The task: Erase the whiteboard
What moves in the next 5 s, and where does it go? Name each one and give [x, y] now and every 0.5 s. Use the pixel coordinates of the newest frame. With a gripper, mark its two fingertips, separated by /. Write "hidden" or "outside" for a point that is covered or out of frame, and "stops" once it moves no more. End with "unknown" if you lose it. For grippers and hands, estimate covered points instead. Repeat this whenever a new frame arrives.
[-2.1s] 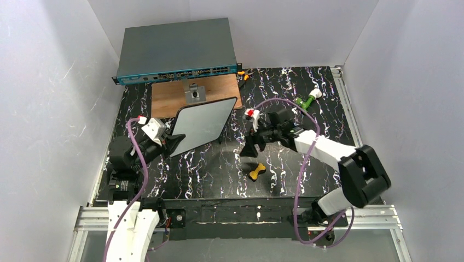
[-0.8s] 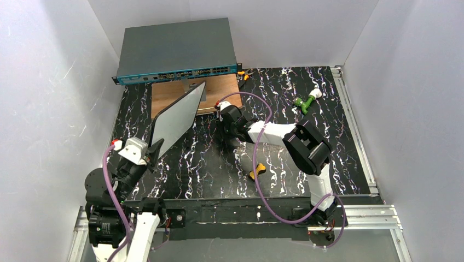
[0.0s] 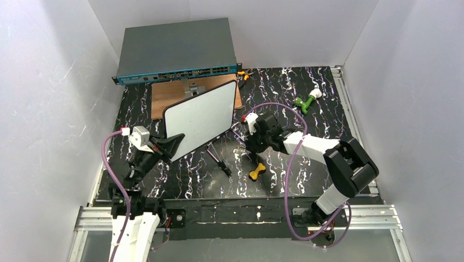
black-framed whiteboard: [200, 120] [216, 118] [229, 123] [229, 125] [231, 124] [230, 127] [226, 134] [223, 134] [214, 133] [211, 135] [208, 136]
wire stand with black feet: [232, 151] [232, 152] [232, 153] [228, 155] [223, 158] [223, 158] [222, 158] [219, 156] [213, 155] stops
robot's left gripper: [183, 132]/[184, 133] [200, 128]/[201, 129] [216, 130]/[217, 131] [213, 131]/[214, 132] [219, 129]/[220, 129] [217, 132]/[219, 132] [211, 143]/[213, 143] [209, 148]/[210, 149] [204, 150]/[205, 151] [203, 157]/[204, 157] [198, 162]/[204, 162]
robot's right gripper: [252, 147]/[253, 146] [254, 151]/[262, 145] [279, 139]/[287, 133] [277, 144]/[283, 138] stops

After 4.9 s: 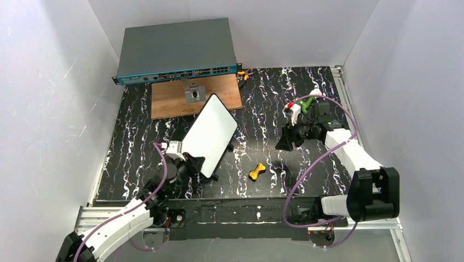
black-framed whiteboard: [210, 136] [205, 135] [202, 136] [199, 137] [198, 138] [195, 139] [192, 141] stops
wire stand with black feet: [211, 155] [205, 155] [200, 156] [197, 156] [197, 156] [194, 157] [191, 158] stops
robot's left gripper: [201, 157]/[204, 157] [195, 164]/[202, 164] [188, 164]/[202, 163] [184, 164]/[199, 163] [180, 163]/[196, 161] [172, 166]/[188, 161] [166, 168]/[182, 162] [155, 170]/[174, 160] [146, 166]/[167, 157] [152, 168]/[172, 160] [160, 164]/[181, 157]
robot's right gripper: [275, 147]/[282, 141] [275, 147]/[282, 141] [275, 147]/[282, 141] [275, 148]/[282, 141] [275, 148]/[282, 141] [275, 148]/[282, 141] [275, 148]/[282, 141] [273, 149]/[280, 141] [266, 151]/[269, 138] [234, 136]/[234, 131] [219, 122]/[221, 119]

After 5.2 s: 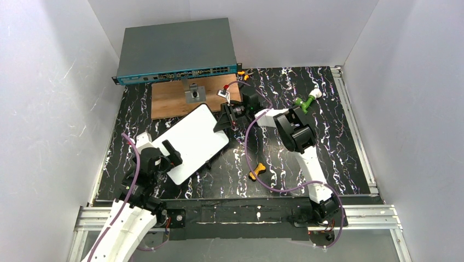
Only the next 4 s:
black-framed whiteboard: [191, 143] [193, 143] [192, 140] [185, 139] [180, 141] [182, 144] [184, 147] stops
robot's left gripper: [160, 163]/[180, 153] [163, 162]/[182, 152] [158, 157]/[178, 148] [150, 153]/[172, 144] [142, 155]/[165, 145] [142, 156]/[165, 146] [144, 157]/[166, 147] [149, 149]/[172, 142] [151, 135]/[175, 131]
robot's right gripper: [213, 129]/[213, 129] [218, 131]/[218, 131] [219, 125]/[219, 125] [213, 126]/[213, 126] [206, 134]/[206, 134] [208, 138]/[208, 138] [212, 139]/[211, 137] [226, 130]/[226, 125] [287, 102]/[301, 96]

